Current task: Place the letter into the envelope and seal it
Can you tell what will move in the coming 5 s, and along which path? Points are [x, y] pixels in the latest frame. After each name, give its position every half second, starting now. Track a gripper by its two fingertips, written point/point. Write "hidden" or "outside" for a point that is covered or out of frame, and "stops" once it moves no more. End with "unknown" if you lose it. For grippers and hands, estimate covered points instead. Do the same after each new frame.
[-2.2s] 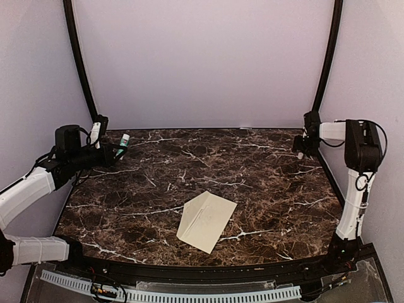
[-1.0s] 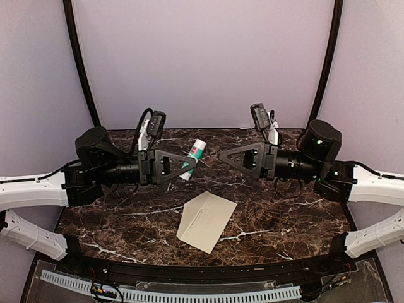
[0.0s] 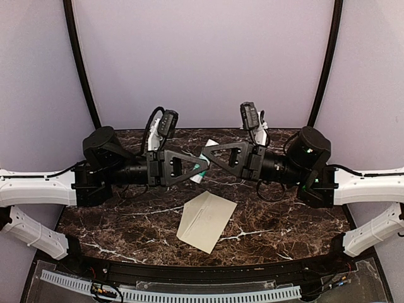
green and white glue stick: [204, 162] [205, 165] [209, 163] [209, 163] [206, 162] [201, 169] [200, 172] [201, 171] [203, 170] stops
robot's left gripper: [209, 166]/[207, 166] [206, 177]/[203, 178] [207, 183]/[205, 184] [208, 186]/[206, 186] [206, 182]/[207, 182] [196, 185]/[200, 185] [198, 182]/[202, 182] [205, 188]/[206, 189] [204, 189]/[202, 190] [206, 192]/[204, 193] [205, 188]/[206, 189]
robot's right gripper: [203, 152]/[202, 152] [204, 153]/[204, 154] [208, 154]/[208, 154] [208, 154]/[208, 154] [202, 153]/[204, 154] [192, 160]/[197, 161] [203, 165]/[221, 168] [213, 163]/[219, 164] [204, 167]/[203, 166] stops

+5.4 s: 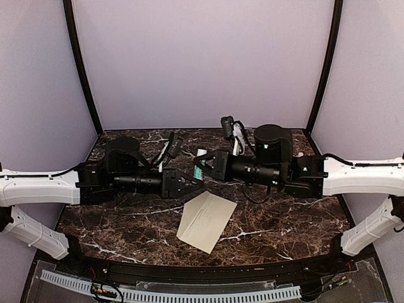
green and white glue stick: [200, 167] [195, 172] [193, 165] [195, 164] [196, 168] [201, 173] [201, 168] [189, 178] [193, 174] [199, 168] [200, 169]
robot's left gripper: [199, 182]/[201, 183] [192, 188]/[196, 188] [192, 182]/[195, 182] [195, 181]/[194, 182] [198, 191]/[195, 193] [202, 194]/[199, 196] [202, 186]/[203, 187] [186, 191]/[191, 192] [190, 187]/[194, 188] [199, 187]/[199, 189] [200, 190]/[199, 192]
robot's right gripper: [194, 162]/[199, 162] [188, 168]/[194, 169] [200, 161]/[216, 163] [216, 164]/[217, 161] [204, 165]/[199, 160] [199, 163]/[197, 162] [197, 158]/[198, 158] [186, 168]/[190, 169] [190, 163]/[203, 166] [212, 160]/[211, 158] [198, 162]/[196, 160]

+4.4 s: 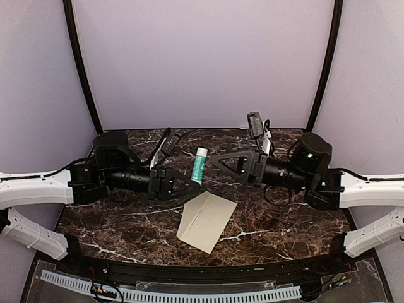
green and white glue stick: [199, 167] [199, 169] [202, 168] [200, 165] [199, 172] [194, 155] [202, 155] [203, 158] [205, 162] [206, 161] [197, 163]
robot's left gripper: [199, 187]/[199, 188] [200, 190]/[198, 191] [202, 185]/[202, 187] [198, 180]/[202, 181] [197, 186]/[201, 187] [194, 171]/[197, 171] [203, 175]/[202, 176] [205, 182]/[203, 184] [207, 186]/[204, 188] [207, 181]/[206, 183] [194, 179]/[197, 180]
robot's right gripper: [212, 160]/[213, 158] [198, 162]/[196, 160] [196, 158]/[197, 158] [195, 157]/[199, 158] [194, 164]/[199, 165] [209, 149]/[221, 153] [209, 158]/[208, 156] [204, 157]/[201, 154] [205, 153]/[202, 151] [205, 151]/[204, 150] [190, 154]/[194, 155]

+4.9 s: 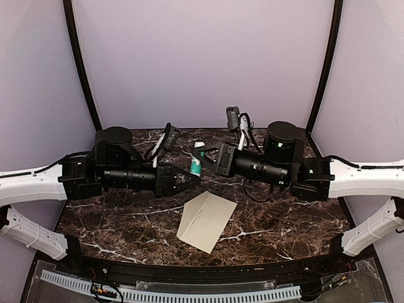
green and white glue stick: [198, 161] [188, 175] [191, 161] [199, 163] [201, 167] [201, 170] [195, 167] [186, 169] [185, 162] [192, 163] [193, 165]
robot's left gripper: [196, 178]/[199, 179] [185, 189]/[190, 190] [191, 179]/[195, 180] [201, 184]/[200, 185] [202, 190]/[200, 192] [203, 192]/[201, 194] [199, 185]/[200, 187] [182, 186]/[186, 187] [186, 180]/[189, 181] [195, 185]/[194, 187] [195, 189]/[193, 191]
robot's right gripper: [193, 152]/[196, 153] [183, 168]/[189, 169] [194, 161]/[212, 162] [211, 171]/[216, 167] [201, 172]/[197, 167] [198, 169]/[197, 167] [192, 166]/[194, 165] [177, 169]/[182, 169] [187, 172]/[204, 173] [207, 168]/[209, 164] [191, 172]/[189, 168]

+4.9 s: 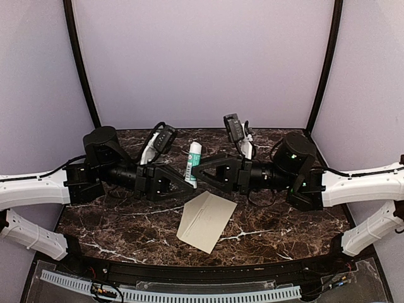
green and white glue stick: [193, 165] [194, 167] [193, 164] [182, 161] [185, 158] [189, 157] [194, 160] [195, 161] [193, 158] [180, 162] [181, 164]
robot's left gripper: [195, 188]/[192, 190] [196, 190]/[193, 192] [193, 182]/[193, 184] [179, 177]/[182, 179] [182, 181]/[186, 183] [191, 177]/[192, 178] [193, 183]/[190, 185] [195, 186]/[192, 188] [190, 176]/[191, 178] [176, 176]/[180, 177] [176, 183]/[180, 184]
robot's right gripper: [192, 170]/[190, 166] [189, 169]/[188, 167] [188, 165]/[188, 164] [175, 162]/[180, 162] [181, 168]/[189, 170] [215, 151]/[221, 153] [202, 160]/[198, 155] [191, 162]/[190, 160] [187, 155]/[189, 155] [174, 157]/[179, 158] [176, 165]/[181, 167]

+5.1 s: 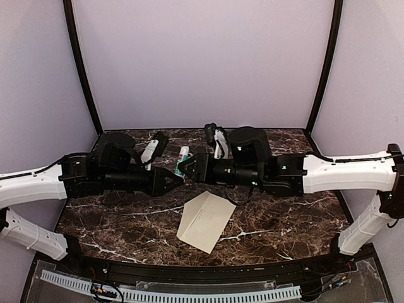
green and white glue stick: [182, 164] [190, 153] [193, 155] [193, 155] [193, 156] [193, 159] [189, 170] [187, 177] [187, 176] [184, 151] [178, 143]
robot's left gripper: [178, 180]/[182, 181] [189, 174]/[190, 175] [192, 179]/[190, 181] [192, 179]/[189, 181] [193, 178]/[189, 181] [184, 164]/[181, 171] [192, 167]/[192, 171] [193, 165]/[193, 167] [194, 166]/[194, 167] [186, 140]/[188, 139] [176, 128]/[177, 125]
robot's right gripper: [179, 166]/[188, 168] [207, 158]/[213, 158] [194, 165]/[192, 160] [188, 166]/[187, 162] [186, 166]/[186, 164] [188, 171]/[188, 170] [184, 182]/[185, 181] [182, 186]/[183, 184] [182, 185]/[184, 184] [197, 158]/[200, 159] [184, 152]/[185, 160]

